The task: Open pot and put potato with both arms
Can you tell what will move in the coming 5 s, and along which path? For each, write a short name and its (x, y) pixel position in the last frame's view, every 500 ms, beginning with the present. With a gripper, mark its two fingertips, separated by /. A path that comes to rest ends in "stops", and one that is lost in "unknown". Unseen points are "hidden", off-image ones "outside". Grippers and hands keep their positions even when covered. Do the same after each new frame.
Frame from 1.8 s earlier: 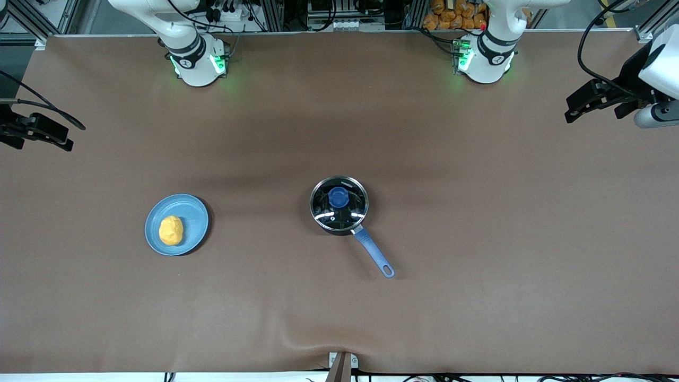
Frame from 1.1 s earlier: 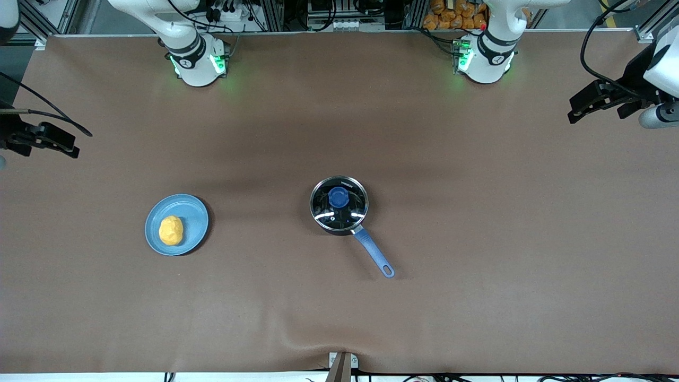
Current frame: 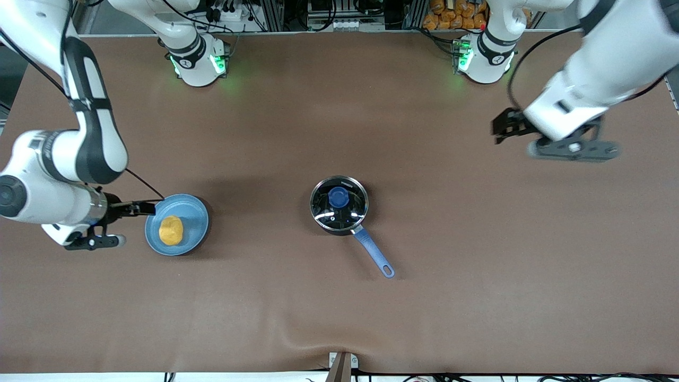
yellow potato: (171, 230) (171, 230) (171, 230) (171, 230) (170, 233) (173, 234) (201, 229) (240, 224) (275, 217) (314, 210) (335, 212)
glass lid with blue knob: (339, 204) (339, 204) (339, 204) (339, 204) (339, 204) (339, 204) (339, 204) (340, 204) (373, 208) (439, 212) (479, 216)
robot's left gripper: (497, 141)/(540, 144) (418, 158)/(457, 163) (351, 175)/(386, 176) (329, 192)/(361, 190) (323, 201)/(354, 199) (323, 201)/(353, 199) (327, 201)/(351, 200) (328, 202)/(347, 200) (353, 201)/(375, 201) (440, 208)/(462, 208) (475, 220)/(495, 217)
robot's right gripper: (122, 215)/(153, 212) (146, 224)/(173, 222) (155, 226)/(181, 225) (163, 227)/(180, 226) (162, 230)/(178, 229) (164, 229)/(181, 227) (191, 223)/(209, 223) (234, 215)/(252, 216) (259, 212)/(276, 213) (314, 199)/(332, 198) (324, 206)/(343, 206)

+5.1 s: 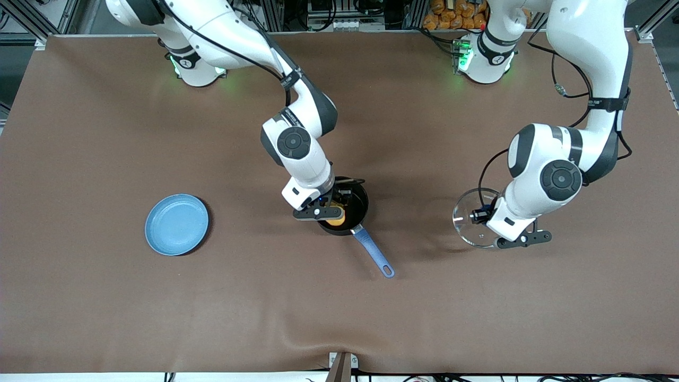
glass lid with blue knob: (482, 218) (489, 222) (500, 225) (495, 226) stops
robot's left gripper: (477, 221)/(497, 217) (487, 224)/(506, 222) (496, 227)/(514, 225) (488, 228)/(506, 227) (485, 228)/(513, 227) (496, 221)/(528, 220) (512, 207)/(546, 205) (551, 184)/(590, 182) (572, 174)/(616, 172) (575, 162)/(619, 160) (579, 158)/(623, 155)
robot's right gripper: (325, 207)/(343, 207) (330, 208)/(347, 208) (335, 206)/(352, 205) (334, 207)/(352, 207) (326, 208)/(354, 209) (315, 199)/(346, 200) (235, 193)/(270, 197) (133, 189)/(171, 195) (70, 183)/(110, 185) (72, 170)/(111, 171) (68, 168)/(107, 169)

